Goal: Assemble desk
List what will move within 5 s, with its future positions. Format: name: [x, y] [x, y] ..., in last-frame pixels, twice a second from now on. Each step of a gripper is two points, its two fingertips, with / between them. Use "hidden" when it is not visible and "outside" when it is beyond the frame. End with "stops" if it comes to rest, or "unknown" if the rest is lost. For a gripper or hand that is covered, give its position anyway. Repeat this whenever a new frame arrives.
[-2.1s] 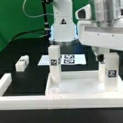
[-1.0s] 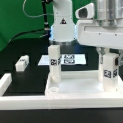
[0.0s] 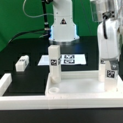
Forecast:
white square tabletop: [84, 84] [84, 84] [84, 84] [84, 84] [84, 84] [84, 83] [82, 82] stops
gripper: [117, 63]/[116, 67] [115, 61]/outside [106, 63]/outside [105, 62]/outside [107, 62]/[114, 66] [109, 62]/[109, 66] [108, 61]/[106, 65] [106, 54]/[103, 61] [99, 47]/[96, 52] [87, 44]/[86, 47] [59, 34]/[64, 33]

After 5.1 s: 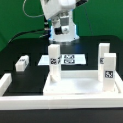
gripper: [58, 35]/[65, 33] [48, 36]/[62, 33] [16, 40]/[34, 37] [16, 45]/[33, 43] [8, 48]/[24, 46] [9, 58]/[25, 55] [10, 60]/[26, 57] [10, 64]/[25, 63] [12, 65]/[27, 65] [15, 65]/[27, 66] [17, 65]/[24, 66]

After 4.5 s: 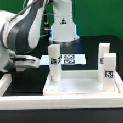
white table leg: [22, 63] [22, 64] [23, 61] [24, 46] [19, 48] [13, 39] [22, 44] [35, 51] [35, 53] [45, 62] [50, 67]
gripper: [15, 65]/[27, 66] [17, 65]/[24, 66] [17, 65]/[24, 65] [18, 47]/[25, 46] [15, 47]/[23, 47] [5, 34]/[14, 33] [16, 36]/[25, 36] [28, 37]/[38, 37] [29, 39]/[39, 39] [41, 49]/[51, 49] [45, 56]/[55, 56]

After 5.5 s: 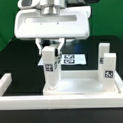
white table leg: [110, 72] [107, 72] [107, 72] [107, 72] [107, 72] [107, 72] [107, 72] [108, 72] [110, 72] [111, 71] [112, 72]
white table leg: [50, 68] [48, 70] [48, 70] [49, 70] [49, 70] [49, 70] [49, 70] [49, 70] [50, 70] [52, 71] [54, 71]
white square tabletop: [81, 83] [80, 83] [79, 83] [79, 83] [80, 83] [80, 83] [80, 83] [80, 83] [82, 83] [83, 83] [84, 84]
gripper: [45, 56]/[56, 56] [43, 59]/[53, 59] [43, 60]/[54, 60] [42, 59]/[56, 60] [38, 59]/[61, 60] [37, 53]/[60, 53] [40, 56]/[63, 55] [37, 60]/[60, 59] [43, 59]/[52, 60] [48, 58]/[52, 60] [54, 58]/[53, 61]

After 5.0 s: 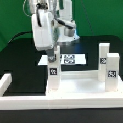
white table leg: [54, 71] [54, 71] [54, 71] [50, 72] [44, 73] stops
gripper: [54, 58]/[53, 61] [53, 58]/[55, 64] [49, 60]/[62, 64] [46, 62]/[65, 64] [54, 64]/[54, 65] [58, 65]/[58, 65] [57, 60]/[57, 64] [43, 56]/[55, 57] [35, 58]/[50, 60] [37, 63]/[52, 65] [40, 64]/[45, 65]

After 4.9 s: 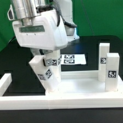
white table leg: [44, 73] [42, 73] [48, 72] [51, 71] [52, 71] [53, 71] [53, 71] [56, 72] [54, 72] stops
gripper: [41, 64]/[47, 65] [41, 63]/[43, 66] [54, 61]/[51, 65] [61, 62]/[55, 66] [59, 58]/[54, 66] [53, 58]/[57, 64] [47, 60]/[63, 65] [52, 61]/[56, 64] [54, 62]/[51, 66] [55, 61]/[53, 68] [53, 60]/[61, 66]

